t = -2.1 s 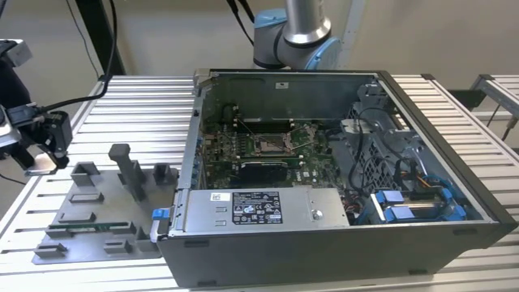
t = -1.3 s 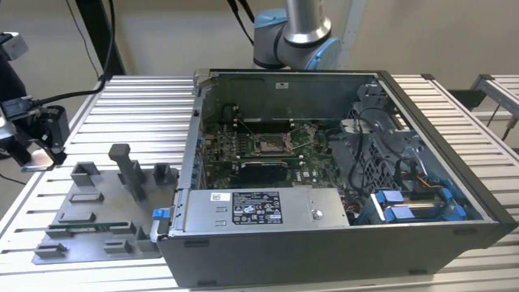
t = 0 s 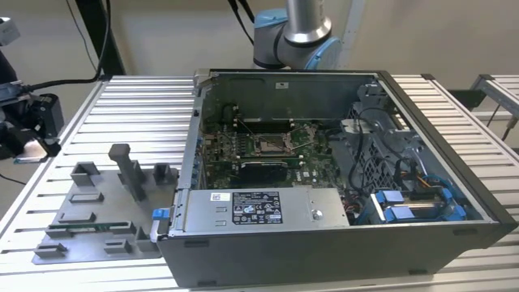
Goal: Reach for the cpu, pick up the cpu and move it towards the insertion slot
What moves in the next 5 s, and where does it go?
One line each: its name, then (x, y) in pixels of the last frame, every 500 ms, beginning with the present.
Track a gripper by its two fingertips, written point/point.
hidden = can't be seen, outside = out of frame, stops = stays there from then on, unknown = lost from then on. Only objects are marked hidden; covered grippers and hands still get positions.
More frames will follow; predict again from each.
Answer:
square silver CPU chip: (31, 152) (27, 147) (23, 142) (19, 137) (15, 133) (10, 126) (5, 119) (3, 116) stops
black two-finger gripper: (17, 154)/(54, 152) (13, 149)/(50, 147) (9, 143)/(46, 142) (5, 138)/(43, 137) (2, 133)/(40, 133) (0, 126)/(35, 127) (0, 120)/(30, 121) (0, 117)/(28, 117) stops

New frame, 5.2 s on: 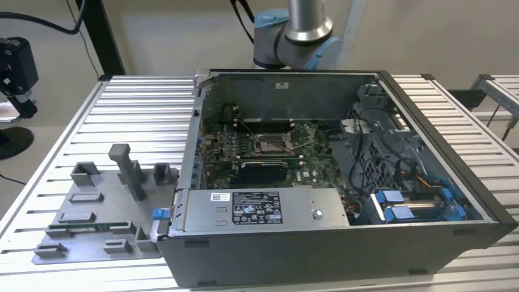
square silver CPU chip: (2, 113) (14, 112) (25, 112) (37, 112) (52, 111) (65, 111) (76, 111) (88, 110) (99, 110) (108, 110) (118, 109)
black two-finger gripper: (0, 114)/(28, 114) (3, 114)/(39, 114) (9, 114)/(50, 114) (22, 114)/(62, 113) (37, 114)/(77, 113) (49, 113)/(88, 113) (60, 113)/(98, 113) (72, 113)/(109, 112) (82, 113)/(120, 112) (92, 112)/(129, 112) (101, 112)/(139, 112)

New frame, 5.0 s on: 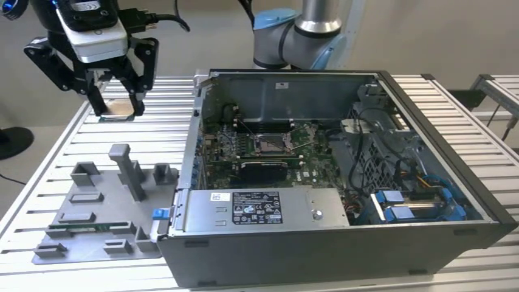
square silver CPU chip: (118, 109) (129, 109) (140, 109) (152, 109) (163, 109) (177, 109) (188, 108) (200, 108) (212, 108) (223, 107) (234, 107)
black two-finger gripper: (101, 112)/(139, 112) (113, 112)/(150, 112) (124, 112)/(161, 111) (134, 112)/(171, 111) (145, 112)/(182, 111) (159, 111)/(195, 111) (171, 111)/(207, 111) (183, 111)/(219, 111) (194, 111)/(230, 111) (206, 110)/(242, 110) (217, 110)/(252, 110)

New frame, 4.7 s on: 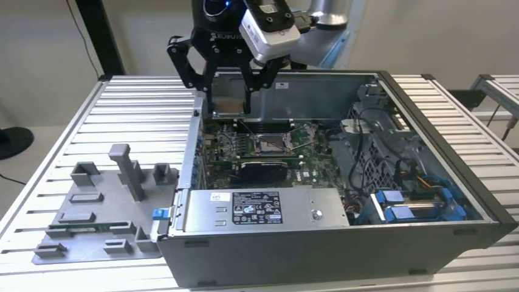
square silver CPU chip: (228, 107) (238, 107) (248, 107) (258, 106) (262, 106) (266, 106) (271, 106) (275, 106) (279, 105) (283, 105) (287, 105)
black two-finger gripper: (211, 110)/(247, 110) (221, 110)/(256, 110) (230, 110)/(266, 110) (240, 109)/(276, 109) (245, 109)/(280, 109) (249, 109)/(284, 109) (253, 109)/(289, 109) (257, 109)/(293, 109) (261, 109)/(297, 109) (265, 109)/(301, 109) (269, 109)/(305, 109)

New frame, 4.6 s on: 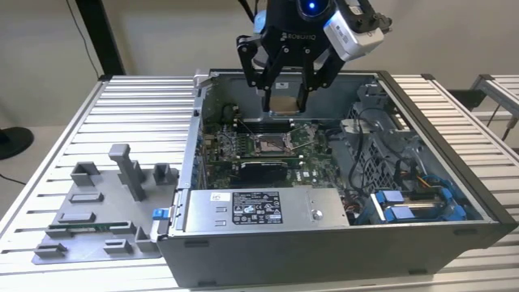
square silver CPU chip: (284, 105) (288, 105) (292, 105) (298, 105) (303, 105) (308, 105) (309, 105) (308, 101) (304, 96) (300, 90) (295, 85)
black two-finger gripper: (266, 109)/(302, 109) (270, 109)/(306, 109) (275, 109)/(310, 109) (280, 108)/(315, 109) (285, 108)/(320, 109) (290, 108)/(325, 109) (291, 108)/(326, 109) (290, 104)/(324, 105) (288, 98)/(320, 99) (284, 93)/(316, 93) (279, 87)/(310, 88)

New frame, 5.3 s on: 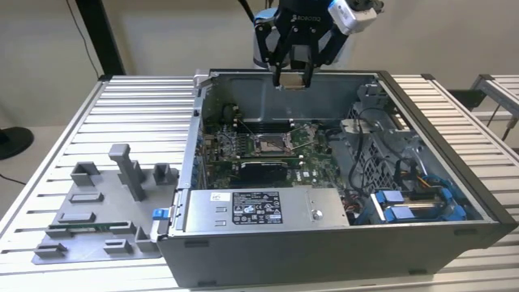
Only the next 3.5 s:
square silver CPU chip: (292, 81) (288, 76) (283, 71) (279, 67) (279, 65) stops
black two-finger gripper: (277, 84)/(307, 84) (273, 79)/(302, 79) (269, 74)/(297, 75) (265, 69)/(293, 70) (265, 68)/(293, 69) stops

